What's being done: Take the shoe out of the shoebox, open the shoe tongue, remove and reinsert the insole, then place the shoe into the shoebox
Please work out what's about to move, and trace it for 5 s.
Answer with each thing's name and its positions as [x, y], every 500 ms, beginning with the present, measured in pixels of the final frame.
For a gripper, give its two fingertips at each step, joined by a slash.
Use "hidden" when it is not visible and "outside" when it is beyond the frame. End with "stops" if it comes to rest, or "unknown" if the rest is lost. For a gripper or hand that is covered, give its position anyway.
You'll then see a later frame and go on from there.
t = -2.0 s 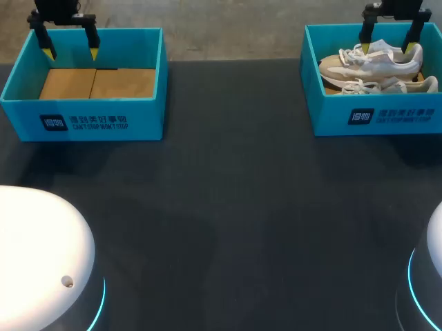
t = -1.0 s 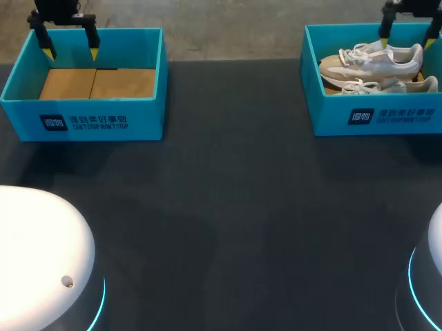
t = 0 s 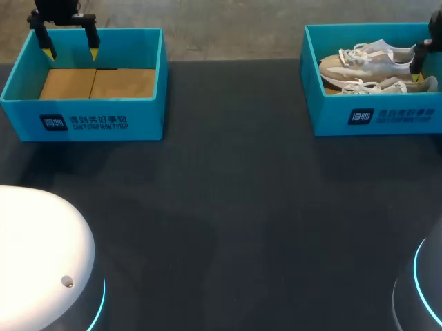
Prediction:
white sneaker: [381, 96] [381, 96] [381, 96] [381, 93] [383, 79] [383, 63] [382, 56] [381, 49] [360, 56] [325, 84] [284, 122]
robot's right gripper: [416, 81]/outside [418, 92]/outside [421, 98]/[437, 97] [429, 98]/[434, 97] [435, 85]/[439, 85] [441, 54]/outside [441, 44]/outside [441, 44]/outside [427, 44]/[432, 43] [389, 73]/[394, 72] [355, 107]/[360, 106]

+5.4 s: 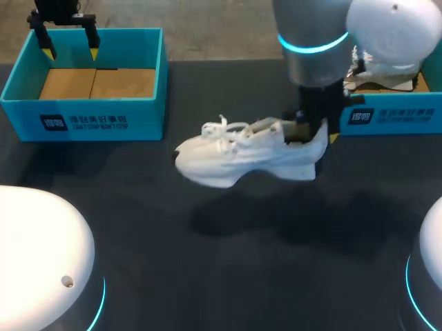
white sneaker: [251, 152] [227, 172] [216, 177] [216, 200] [218, 204] stops
robot's right gripper: [325, 140]/[330, 139] [300, 164]/[304, 163] [287, 167]/[291, 167] [281, 189]/[285, 188] [281, 196]/[285, 195] [267, 201]/[289, 196] [256, 187]/[292, 171] [275, 186]/[302, 159] [287, 190]/[297, 159] [303, 188]/[304, 157] [310, 201]/[310, 169]

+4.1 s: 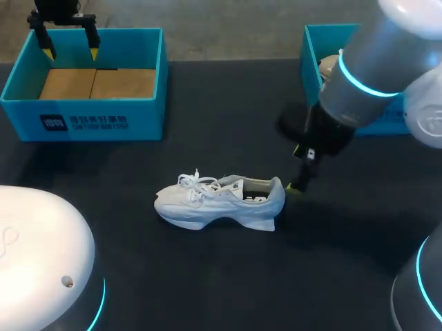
robot's right gripper: [290, 190]/[297, 159] [305, 191]/[306, 159] [310, 203]/[311, 172] [311, 205]/[312, 174] [307, 210]/[311, 179] [291, 216]/[294, 186] [279, 219]/[283, 190] [270, 221]/[274, 191] [261, 221]/[265, 192] [260, 219]/[263, 196] [265, 214]/[266, 190]

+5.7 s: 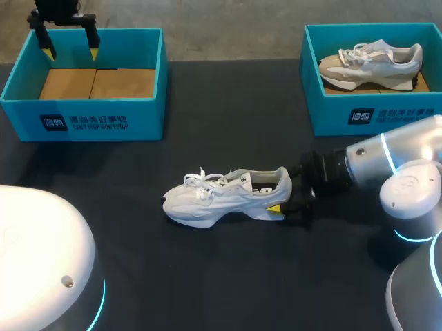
robot's left gripper: [57, 58]/[92, 57] [57, 58]/[92, 57] [59, 58]/[94, 56] [75, 68]/[112, 63] [103, 65]/[141, 60] [134, 73]/[171, 67] [167, 97]/[204, 92] [200, 116]/[236, 118] [204, 116]/[239, 118] [211, 123]/[247, 127] [218, 145]/[255, 150]

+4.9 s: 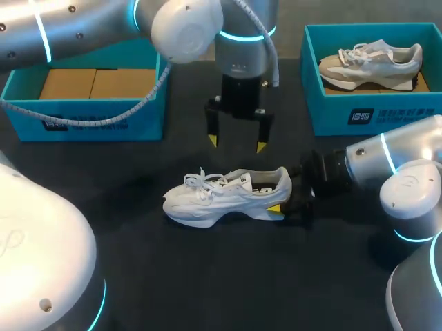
robot's left gripper: [218, 142]/[255, 147] [222, 162]/[257, 169] [224, 173]/[258, 182] [218, 176]/[252, 186] [205, 179]/[241, 187] [203, 182]/[224, 185] [210, 177]/[224, 179] [212, 166]/[228, 169] [227, 165]/[229, 165] [224, 174]/[225, 175] [203, 177]/[205, 178]

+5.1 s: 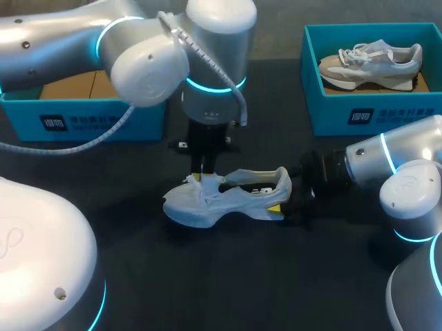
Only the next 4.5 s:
robot's left gripper: [200, 178]/[202, 178] [179, 185]/[180, 185] [168, 194]/[170, 194] [159, 202]/[172, 202] [153, 194]/[190, 194] [171, 172]/[208, 179] [188, 148]/[217, 166] [212, 147]/[216, 154] [214, 150]/[214, 150] [226, 160]/[226, 161]

